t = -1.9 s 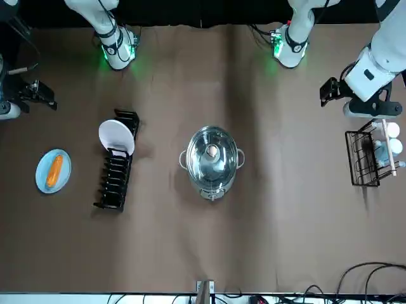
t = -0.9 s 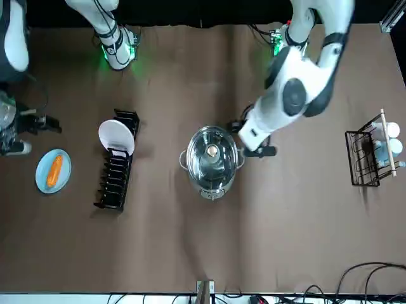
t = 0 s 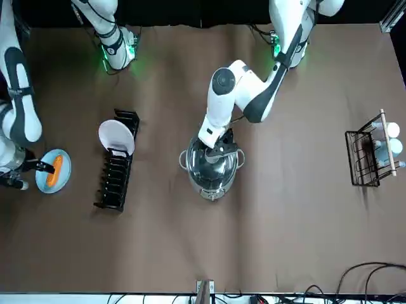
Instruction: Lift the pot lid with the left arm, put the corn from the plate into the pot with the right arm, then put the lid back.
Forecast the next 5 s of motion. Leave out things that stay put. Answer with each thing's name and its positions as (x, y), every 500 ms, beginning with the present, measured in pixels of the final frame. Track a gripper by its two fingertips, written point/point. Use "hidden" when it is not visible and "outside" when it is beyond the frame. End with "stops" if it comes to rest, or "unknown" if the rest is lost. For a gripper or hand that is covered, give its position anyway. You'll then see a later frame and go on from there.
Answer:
orange corn cob: (55, 170) (55, 170) (54, 170) (50, 165) (59, 158) (98, 147) (149, 130) (185, 130) (209, 143) (214, 155) (214, 163)
glass pot lid with metal knob: (212, 155) (212, 155) (212, 155) (213, 159) (223, 166) (250, 166) (275, 156) (283, 148) (284, 145) stops
left gripper: (54, 172)/(51, 165) (59, 173)/(53, 165) (58, 172)/(53, 166) (55, 166)/(50, 160) (65, 158)/(60, 153) (104, 146)/(98, 141) (156, 127)/(150, 123) (191, 128)/(184, 126) (214, 143)/(206, 142) (219, 155)/(210, 155) (219, 162)/(210, 163)
right gripper: (207, 152)/(218, 148) (207, 151)/(218, 149) (208, 151)/(217, 149) (209, 154)/(217, 152) (220, 161)/(227, 159) (245, 163)/(251, 159) (271, 154)/(274, 149) (280, 148)/(282, 142) (280, 144)/(282, 139) stops

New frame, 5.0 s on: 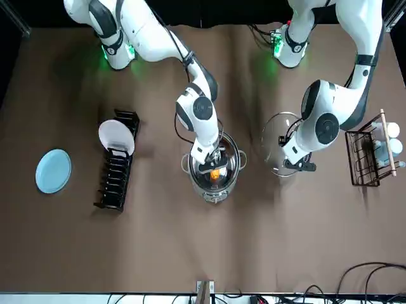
glass pot lid with metal knob: (284, 145) (287, 142) (287, 139) (263, 146) (228, 162) (217, 160) (213, 158) stops
left gripper: (219, 162)/(210, 163) (221, 161)/(208, 163) (219, 156)/(205, 158) (186, 135)/(176, 133) (120, 133)/(114, 125) (82, 121)/(79, 109) (68, 107)/(65, 94) (63, 103)/(60, 89) (60, 99)/(57, 86) (57, 95)/(55, 83) (55, 92)/(53, 79)
right gripper: (280, 144)/(282, 139) (283, 141)/(285, 135) (283, 138)/(285, 132) (257, 143)/(261, 138) (224, 156)/(232, 154) (214, 154)/(222, 151) (210, 153)/(217, 151) stops

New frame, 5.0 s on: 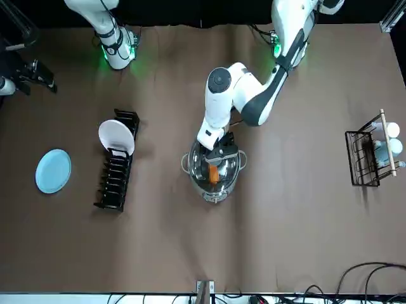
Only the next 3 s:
left gripper: (55, 92)/(53, 79) (49, 95)/(46, 82) (53, 90)/(50, 77) (56, 84)/(54, 71) stops
right gripper: (209, 154)/(219, 151) (215, 157)/(225, 154) (238, 150)/(244, 144) (262, 142)/(263, 132) (288, 140)/(286, 128) (313, 127)/(312, 115) (321, 108)/(320, 95)

